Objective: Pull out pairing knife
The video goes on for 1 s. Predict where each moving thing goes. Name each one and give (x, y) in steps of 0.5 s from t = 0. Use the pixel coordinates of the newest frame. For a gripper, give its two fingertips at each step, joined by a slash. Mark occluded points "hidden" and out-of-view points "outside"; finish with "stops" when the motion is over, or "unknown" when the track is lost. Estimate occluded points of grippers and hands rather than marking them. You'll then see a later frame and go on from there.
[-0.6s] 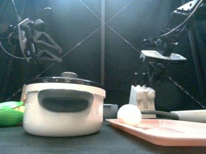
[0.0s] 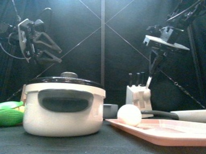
paring knife with black handle: (148, 83) (153, 76) (155, 68)
right gripper: (150, 74)/(152, 75) (156, 67)/(158, 69) (159, 60)/(161, 61)

